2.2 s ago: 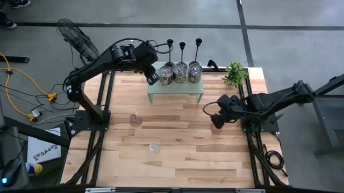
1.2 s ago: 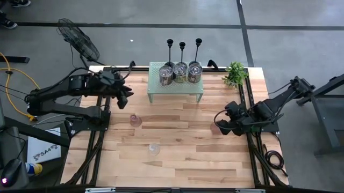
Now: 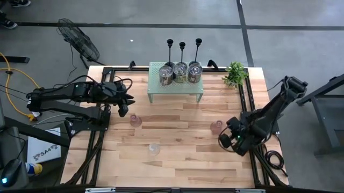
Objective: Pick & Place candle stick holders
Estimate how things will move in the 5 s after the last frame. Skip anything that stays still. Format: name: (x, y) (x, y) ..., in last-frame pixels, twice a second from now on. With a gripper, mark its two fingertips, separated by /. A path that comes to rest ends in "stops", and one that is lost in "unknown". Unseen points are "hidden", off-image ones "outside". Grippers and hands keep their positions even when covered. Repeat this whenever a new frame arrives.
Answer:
robot's right gripper: (219, 135)/(228, 127) (223, 131)/(234, 126) (223, 121)/(236, 118) (217, 125)/(228, 119) (217, 130)/(228, 124) (212, 126)/(223, 121) (213, 124)/(221, 120) (214, 124)/(220, 121) (215, 123)/(219, 121) (215, 124)/(218, 122) (216, 120)/(219, 118)

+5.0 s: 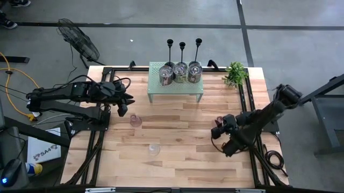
pink glass candlestick holder: (217, 123) (207, 107) (195, 94) (190, 88) (190, 87) stops
robot's right gripper: (216, 120)/(219, 118) (205, 106)/(208, 103) (191, 91)/(194, 88) (184, 85)/(187, 82) (185, 83)/(188, 82) (185, 83)/(189, 81) (186, 82)/(190, 80) (185, 80)/(190, 78) (185, 79)/(191, 76) (185, 77)/(192, 74) (186, 73)/(193, 71)

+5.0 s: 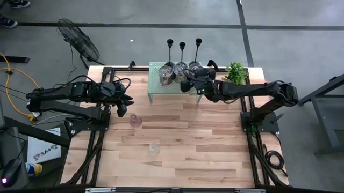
robot's left gripper: (132, 98)/(134, 101) (132, 98)/(134, 101) (131, 96)/(132, 99) (129, 96)/(131, 99) (129, 96)/(131, 99) (129, 96)/(131, 99) (130, 99)/(131, 102) (125, 111)/(126, 114) (126, 117)/(127, 120) (125, 115)/(126, 119) (132, 122)/(132, 125)
robot's right gripper: (186, 73)/(193, 71) (194, 76)/(200, 73) (196, 93)/(202, 88) (194, 101)/(199, 96) (191, 104)/(194, 100) (191, 103)/(192, 101) (192, 105)/(192, 105) (196, 113)/(196, 113) (198, 117)/(199, 114) (194, 133)/(196, 126) (188, 136)/(189, 129)

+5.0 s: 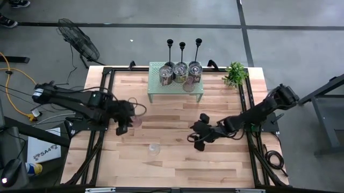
robot's left gripper: (132, 122)/(132, 125) (141, 128)/(141, 133) (144, 137)/(143, 141) (148, 145)/(144, 154) (154, 144)/(150, 153) (156, 144)/(153, 154) (151, 143)/(151, 153) (147, 143)/(149, 154) (151, 143)/(155, 153) (154, 142)/(158, 151) (156, 145)/(157, 149)
robot's right gripper: (188, 136)/(189, 129) (201, 123)/(203, 116) (209, 120)/(210, 114) stops

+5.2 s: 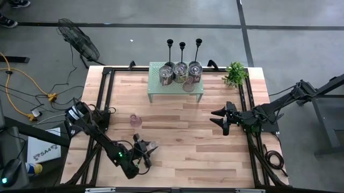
clear glass candlestick holder: (154, 147) (170, 122) (177, 106) (176, 97) (175, 89) (175, 86) stops
robot's left gripper: (156, 143)/(158, 147) (171, 119)/(174, 123) (178, 89)/(181, 92) (176, 80)/(180, 83) (175, 80)/(179, 82) (173, 77)/(177, 79) (173, 77)/(177, 79) (173, 77)/(177, 79) (173, 77)/(178, 79) (172, 76)/(178, 79) (172, 73)/(179, 76)

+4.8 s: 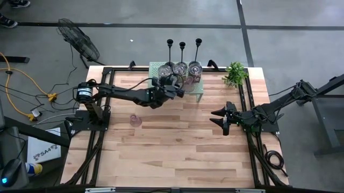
robot's left gripper: (171, 75)/(178, 78) (173, 72)/(180, 75) (175, 67)/(183, 71) (165, 72)/(171, 79) (142, 93)/(146, 101) (132, 108)/(136, 115) (125, 113)/(129, 119) (125, 119)/(129, 125) (131, 118)/(134, 125) (133, 116)/(136, 122) (134, 116)/(137, 122)

